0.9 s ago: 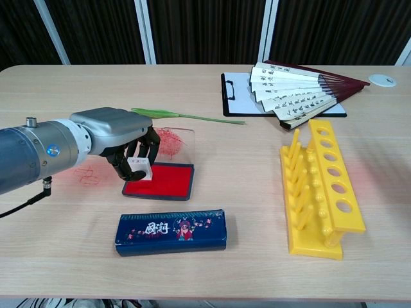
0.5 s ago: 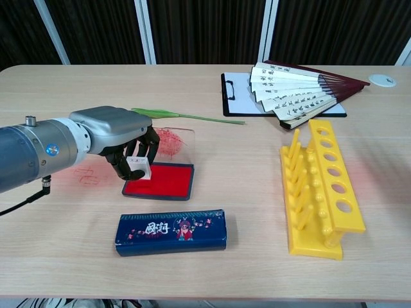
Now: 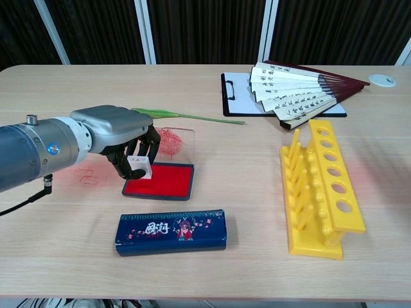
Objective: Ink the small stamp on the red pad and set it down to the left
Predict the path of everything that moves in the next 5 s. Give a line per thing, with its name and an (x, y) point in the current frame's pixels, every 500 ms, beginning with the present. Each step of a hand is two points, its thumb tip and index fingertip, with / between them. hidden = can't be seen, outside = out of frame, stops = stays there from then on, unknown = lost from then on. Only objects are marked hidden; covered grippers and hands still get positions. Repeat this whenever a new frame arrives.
small white and red stamp: (141, 171) (143, 173) (144, 173) (145, 169) (144, 171) (142, 174) (138, 164) (102, 154) (79, 159) (81, 168) (83, 170)
five-fingered robot hand: (145, 173)/(150, 163) (147, 175)/(152, 166) (149, 176)/(154, 167) (150, 172)/(155, 163) (148, 174)/(153, 165) (146, 177)/(152, 168) (143, 167)/(148, 158) (106, 157)/(111, 148) (83, 161)/(88, 153) (84, 170)/(90, 162) (86, 171)/(92, 164)

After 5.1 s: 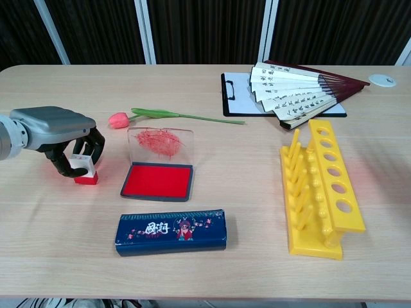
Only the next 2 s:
five-fingered robot hand: (87, 171)/(92, 164) (87, 166)/(96, 160) (85, 166)/(95, 161) (80, 173)/(96, 155) (70, 184)/(107, 136)

